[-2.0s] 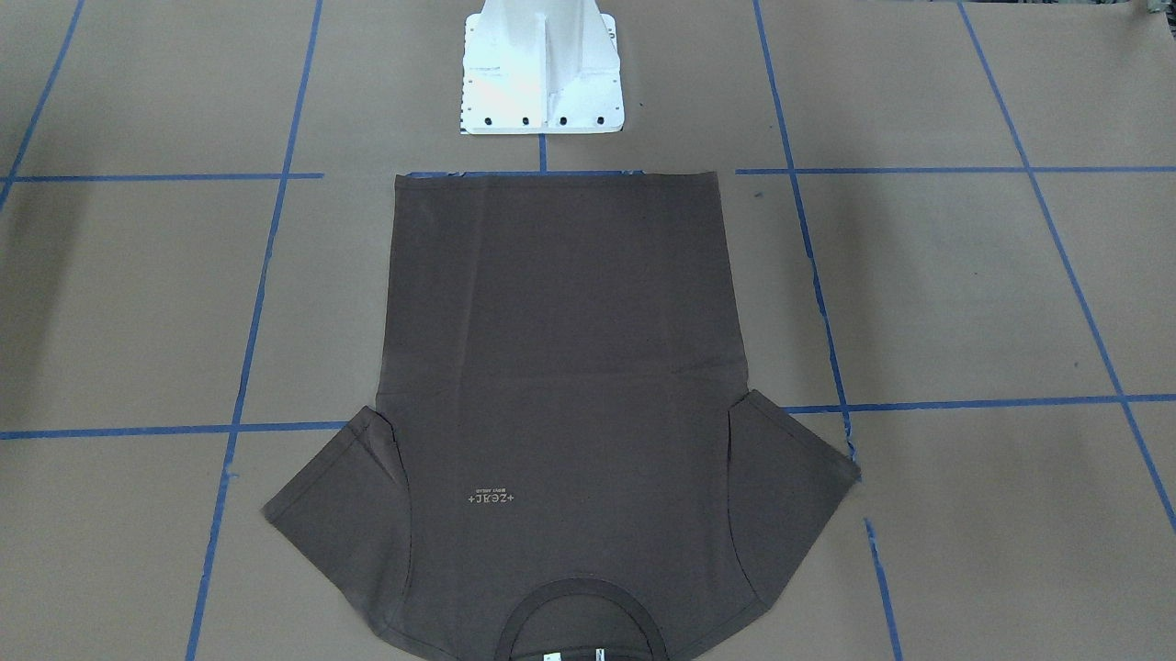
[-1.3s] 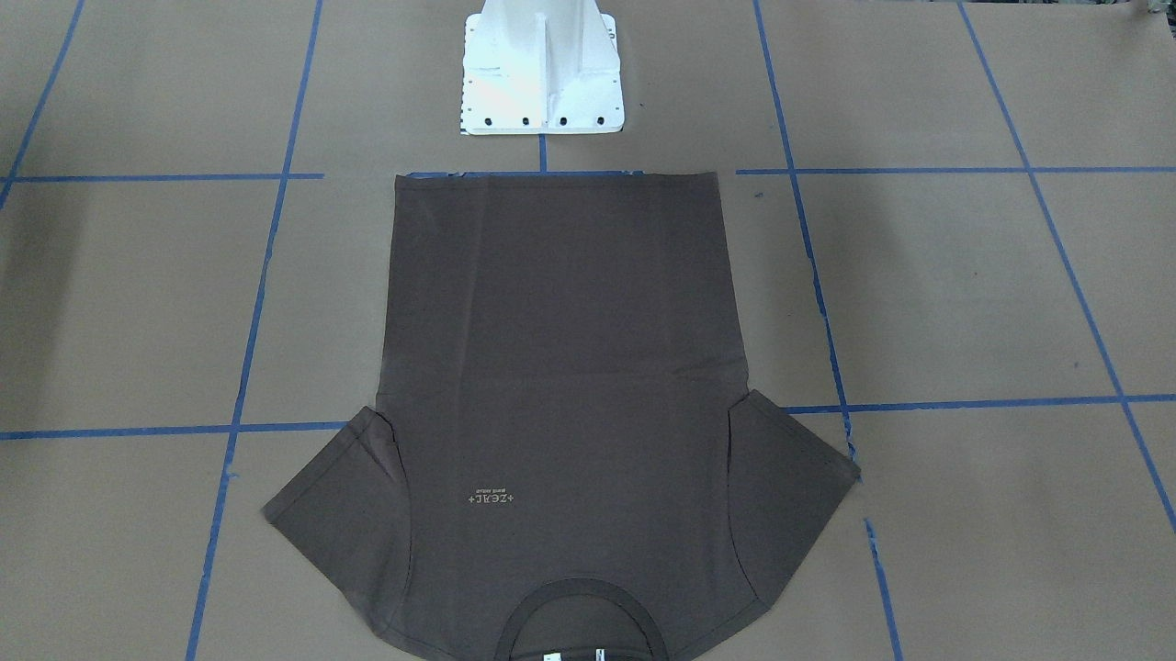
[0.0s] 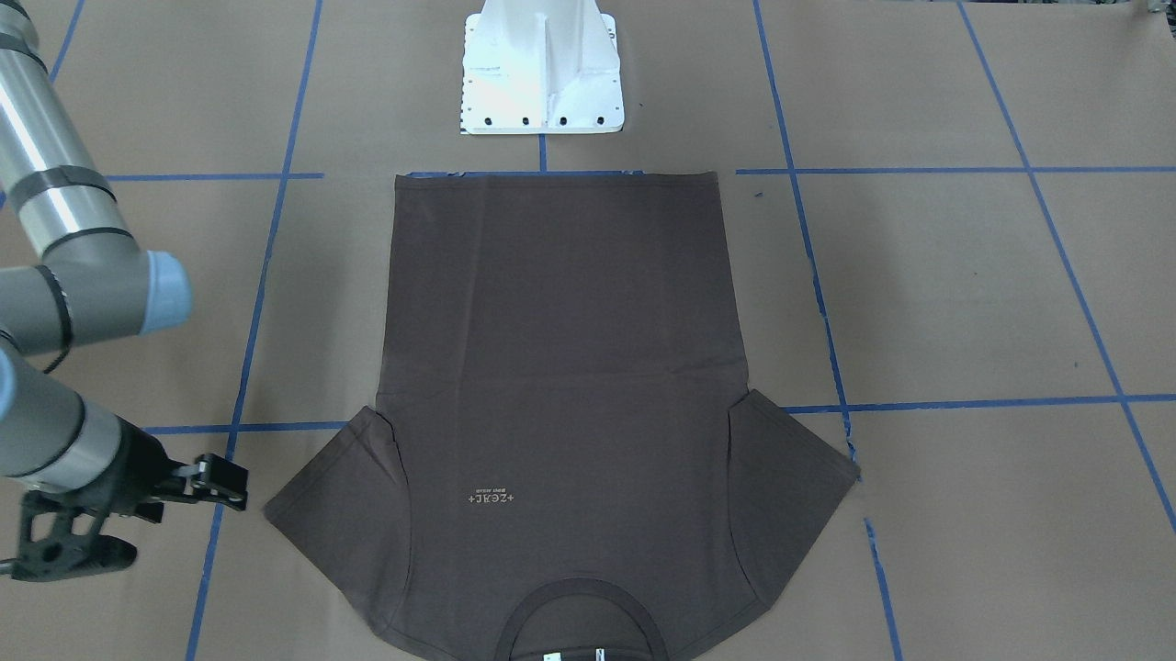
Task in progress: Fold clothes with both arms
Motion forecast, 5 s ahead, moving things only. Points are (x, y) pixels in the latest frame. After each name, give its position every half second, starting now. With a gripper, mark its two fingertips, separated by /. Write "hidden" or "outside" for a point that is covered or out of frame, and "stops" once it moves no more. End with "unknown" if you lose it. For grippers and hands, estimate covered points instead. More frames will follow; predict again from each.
robot's left gripper: outside outside outside outside outside outside outside outside outside outside (1049, 445)/(971, 434)
robot's right gripper: (242, 503)/(164, 515) (299, 510)/(224, 519) (305, 505)/(235, 513) (302, 505)/(251, 511) (282, 509)/(281, 509) (296, 514)/(296, 514) (385, 510)/(384, 510) (474, 482)/(474, 482) (491, 478)/(487, 479) (506, 469)/(442, 480) (392, 454)/(312, 465)

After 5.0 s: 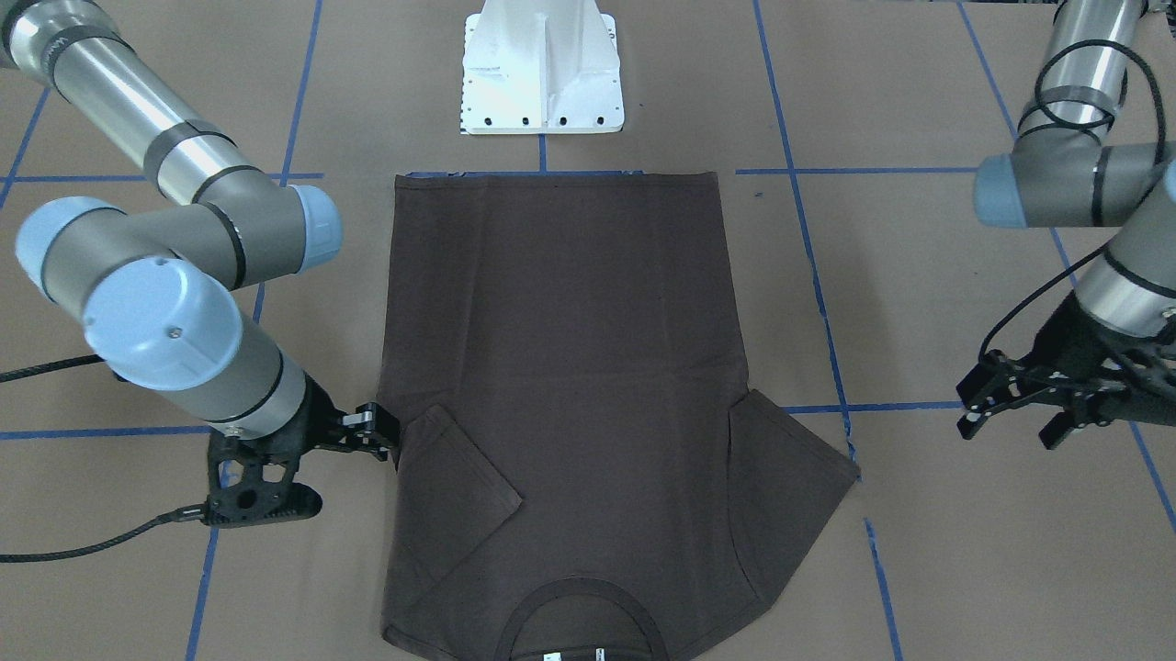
robot's left gripper: (1038, 447)/(961, 436) (888, 462)/(821, 461) (877, 465)/(814, 467) (875, 464)/(813, 467) (866, 465)/(813, 467) (841, 471)/(817, 472) (836, 478)/(835, 478) (772, 484)/(771, 484) (655, 500)/(654, 501) (656, 497)/(619, 502) (689, 471)/(620, 472)
robot's right gripper: (384, 453)/(303, 464) (302, 436)/(219, 449) (304, 435)/(221, 449) stops

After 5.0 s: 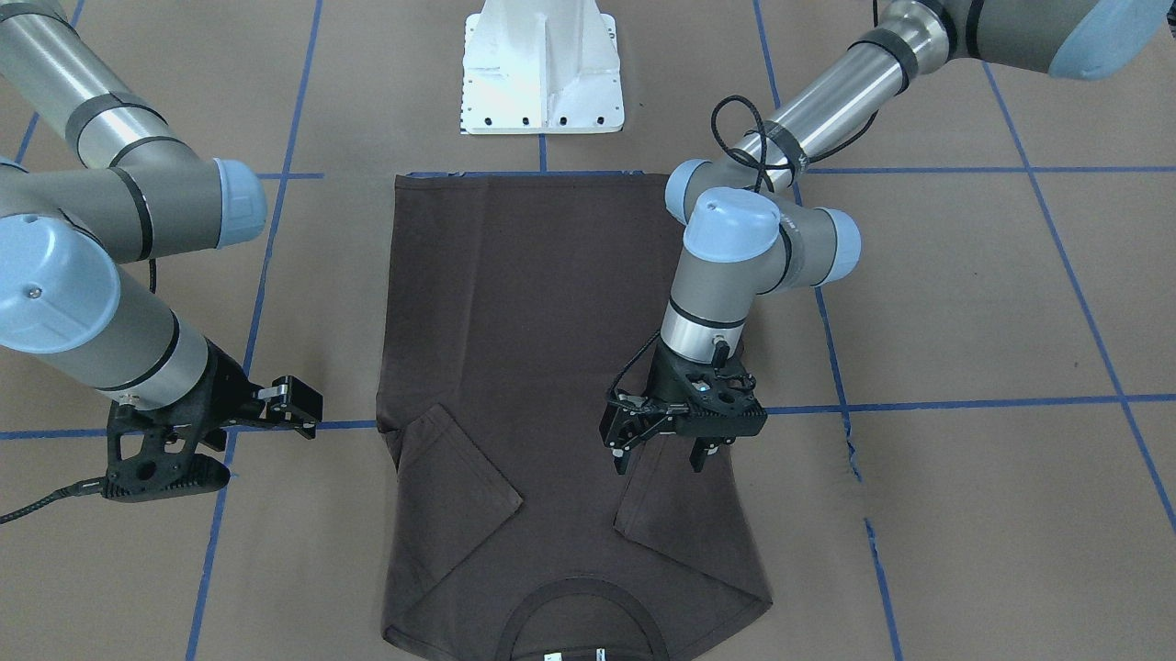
robot's left gripper: (691, 469)/(622, 470) (754, 396)/(685, 391) (818, 301)/(745, 293) (821, 273)/(751, 264) (818, 272)/(748, 263) (818, 274)/(747, 266) (817, 275)/(747, 266) (816, 276)/(745, 267) (816, 277)/(745, 269) (818, 281)/(747, 273) (793, 263)/(728, 261)
robot's right gripper: (311, 431)/(228, 443) (355, 373)/(280, 380) (425, 262)/(361, 260) (432, 206)/(373, 201) (420, 191)/(364, 184) (426, 181)/(371, 173) (422, 181)/(385, 176) (415, 183)/(387, 179) (408, 184)/(393, 181) (403, 181)/(402, 181) (405, 175)/(405, 175)

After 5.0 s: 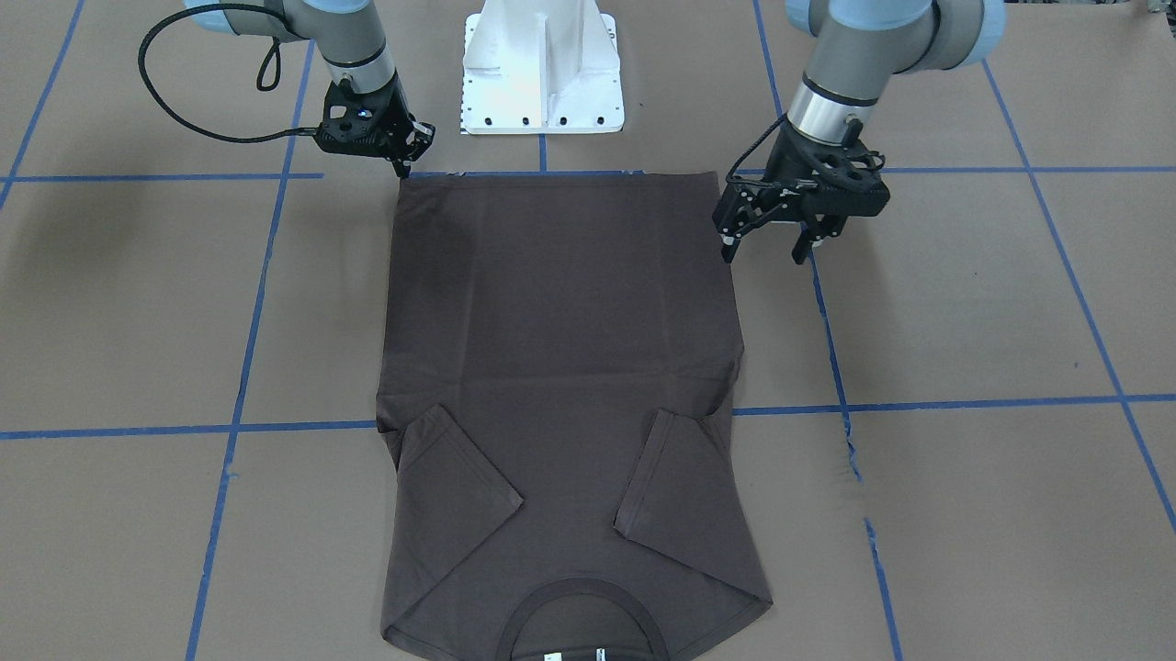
dark brown T-shirt: (564, 424) (564, 424) (564, 424) (564, 424) (564, 424) (564, 424) (564, 424) (564, 423) (564, 421) (572, 382) (576, 363)
robot's left gripper: (790, 261)/(725, 259) (764, 233)/(705, 235) (754, 186)/(703, 197) (723, 162)/(679, 176) (722, 165)/(683, 178) (720, 169)/(687, 180) (715, 172)/(696, 179) (703, 174)/(700, 175) (695, 168)/(694, 168) (690, 108)/(689, 108) (679, 29)/(679, 29)
robot's right gripper: (405, 175)/(404, 175) (393, 180)/(392, 180) (391, 180)/(390, 180) (400, 178)/(399, 178) (404, 178)/(403, 178) (403, 178)/(403, 179) (403, 179)/(402, 179) (403, 179)/(402, 179) (402, 176)/(401, 176) (396, 142)/(395, 142) (385, 70)/(385, 70)

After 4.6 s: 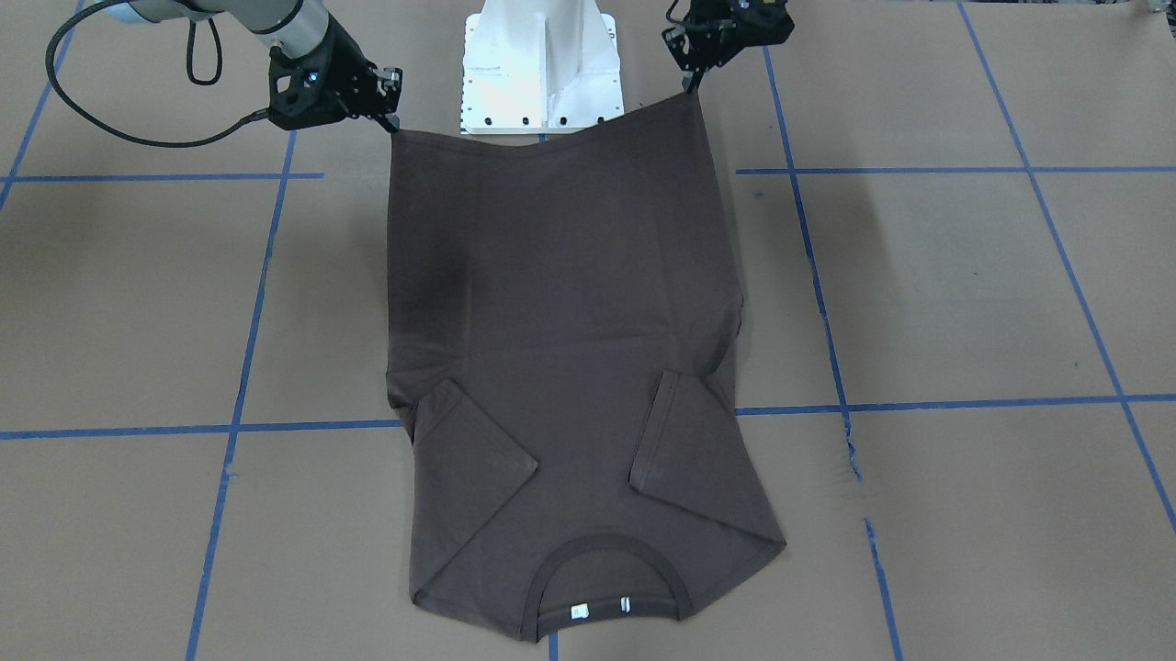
dark brown T-shirt: (573, 375) (577, 360) (580, 346) (583, 358) (587, 381) (590, 402) (591, 406) stops
robot's left gripper: (688, 89)/(687, 89) (680, 28)/(679, 28) (700, 80)/(699, 80) (745, 189)/(744, 189) (767, 308)/(767, 308) (805, 375)/(804, 375) (825, 389)/(825, 389) (816, 404)/(815, 404) (814, 419)/(813, 419) (814, 420)/(812, 420) (834, 414)/(785, 422)
robot's right gripper: (395, 128)/(395, 128) (386, 72)/(385, 72) (390, 152)/(389, 152) (380, 267)/(379, 267) (399, 367)/(398, 367) (377, 423)/(376, 423) (390, 463)/(389, 463) (412, 491)/(411, 491) (414, 510)/(413, 509) (414, 515)/(413, 515) (437, 512)/(412, 509)

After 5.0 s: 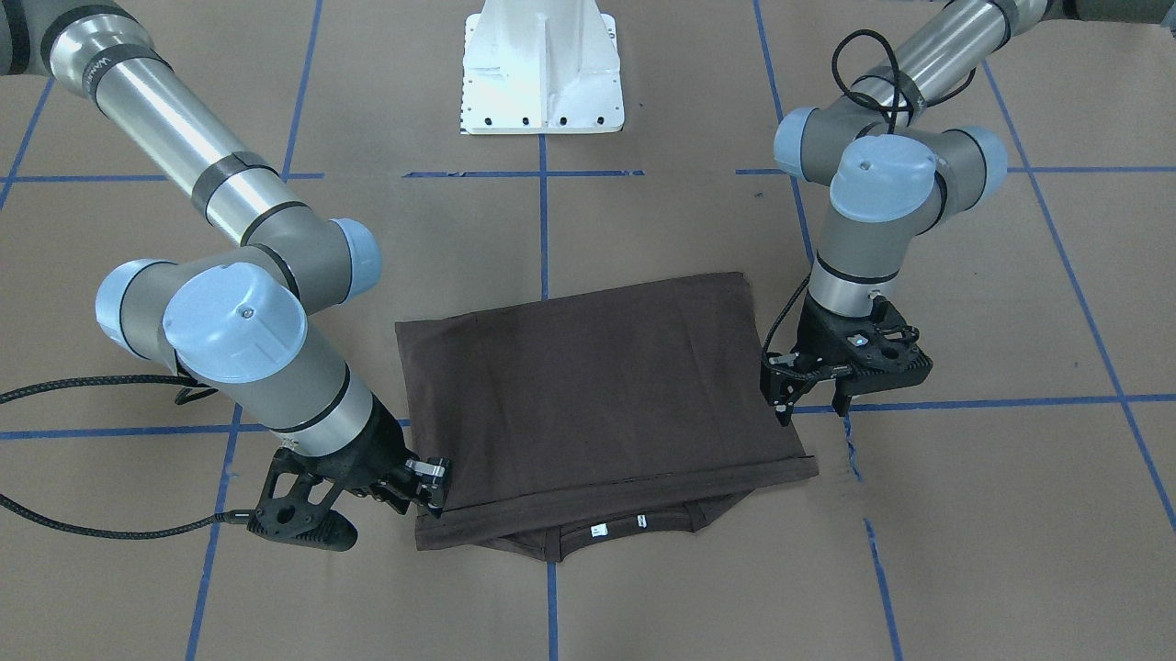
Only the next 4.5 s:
dark brown T-shirt: (595, 413) (595, 413) (595, 413) (595, 413) (595, 413) (573, 392) (517, 339) (461, 287) (435, 263) (435, 263)
robot's left gripper: (835, 414)/(783, 422) (837, 407)/(767, 416) (829, 399)/(759, 405) (826, 397)/(755, 402) (824, 395)/(752, 400) (823, 395)/(751, 400) (820, 395)/(748, 400) (814, 391)/(742, 396) (768, 352)/(702, 358) (655, 240)/(604, 257)
robot's right gripper: (439, 510)/(410, 507) (454, 438)/(388, 433) (445, 346)/(383, 343) (442, 330)/(388, 326) (430, 333)/(384, 329) (406, 334)/(404, 334) (378, 287)/(377, 287) (332, 146)/(330, 146) (364, 89)/(324, 87) (397, 113)/(339, 113)

